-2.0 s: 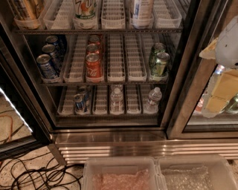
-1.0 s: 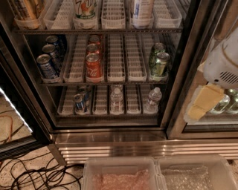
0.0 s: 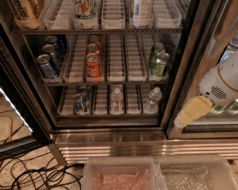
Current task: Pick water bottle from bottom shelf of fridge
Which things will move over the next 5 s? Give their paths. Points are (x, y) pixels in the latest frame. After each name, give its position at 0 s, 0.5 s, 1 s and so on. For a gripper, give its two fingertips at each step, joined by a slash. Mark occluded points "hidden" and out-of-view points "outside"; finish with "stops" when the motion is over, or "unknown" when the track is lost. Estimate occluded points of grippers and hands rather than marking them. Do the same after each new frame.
robot gripper: (178, 125)/(201, 83) (165, 133)/(189, 95) (151, 140)/(177, 106) (145, 142)/(171, 110) (142, 140)/(167, 111) (136, 136)/(162, 113) (135, 134)/(161, 114) (133, 132)/(160, 113) (130, 128)/(158, 114) (133, 123)/(160, 110) (136, 119)/(162, 108)

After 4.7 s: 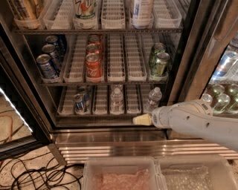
robot gripper: (134, 121)/(161, 109) (137, 118)/(162, 108) (139, 116)/(163, 107) (141, 114)/(163, 105) (141, 111)/(163, 103) (142, 109)/(163, 102) (143, 108)/(164, 101) (144, 107)/(164, 101) (143, 107)/(164, 101) (143, 106)/(163, 100) (142, 105)/(162, 100)

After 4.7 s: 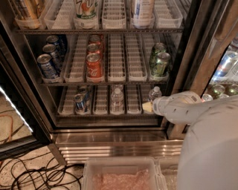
robot gripper: (143, 106)/(163, 100) (142, 105)/(161, 99) (141, 103)/(160, 98) (140, 102)/(159, 97) (140, 101)/(159, 97) (141, 100)/(159, 96) (141, 98)/(157, 95) (142, 98)/(155, 95) (143, 99)/(155, 97) (144, 100)/(156, 99) (144, 102)/(157, 100)

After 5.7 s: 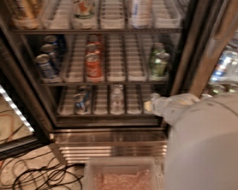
clear plastic water bottle: (152, 103) (152, 103) (152, 104) (153, 104) (157, 107) (159, 110) (156, 112) (157, 126) (159, 132) (156, 139) (145, 151)
robot gripper: (145, 105)/(158, 103) (145, 105)/(158, 103) (145, 105)/(158, 104) (146, 106)/(159, 104) (150, 108)/(163, 107) (152, 110)/(165, 110) (150, 111)/(163, 112) (150, 125)/(165, 126) (152, 130)/(166, 132) (150, 137)/(163, 140) (139, 147)/(152, 151)

